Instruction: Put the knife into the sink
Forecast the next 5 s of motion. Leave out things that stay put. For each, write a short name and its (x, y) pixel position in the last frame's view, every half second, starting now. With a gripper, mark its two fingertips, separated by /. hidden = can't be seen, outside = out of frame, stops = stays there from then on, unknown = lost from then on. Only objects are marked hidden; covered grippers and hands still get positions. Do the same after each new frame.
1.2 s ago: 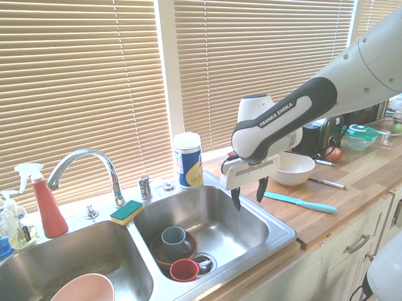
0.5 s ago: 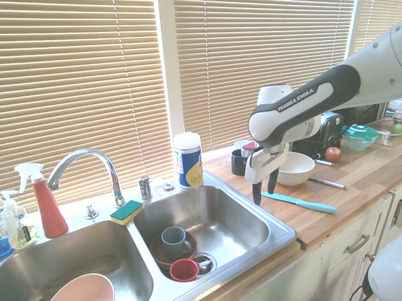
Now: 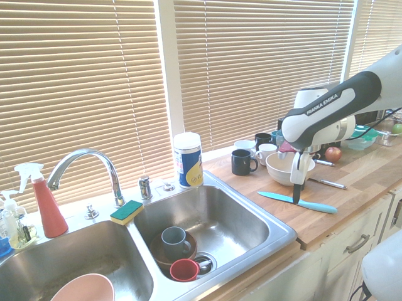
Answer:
turquoise knife: (298, 202) (298, 202) (298, 202) (297, 202) (297, 203) (293, 192) (288, 177) (269, 183) (242, 202) (215, 221) (209, 236)
robot gripper: (295, 204)/(301, 191) (297, 207)/(303, 195) (299, 210)/(304, 199) (300, 211)/(305, 202) (301, 209)/(304, 204) (296, 198)/(299, 193) (289, 182)/(293, 177) (270, 188)/(274, 182) (244, 207)/(246, 202) (217, 226)/(218, 222) (210, 243)/(214, 240)

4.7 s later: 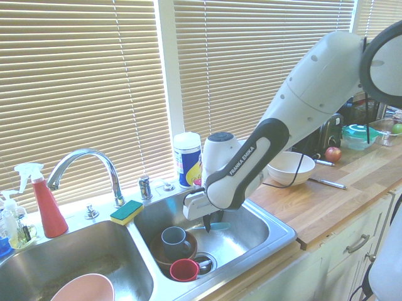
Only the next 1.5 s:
turquoise knife: (205, 227) (211, 241) (215, 250) (215, 250)
robot gripper: (208, 233)/(209, 228) (211, 249)/(217, 245) (214, 259)/(222, 257) (214, 261)/(224, 258)

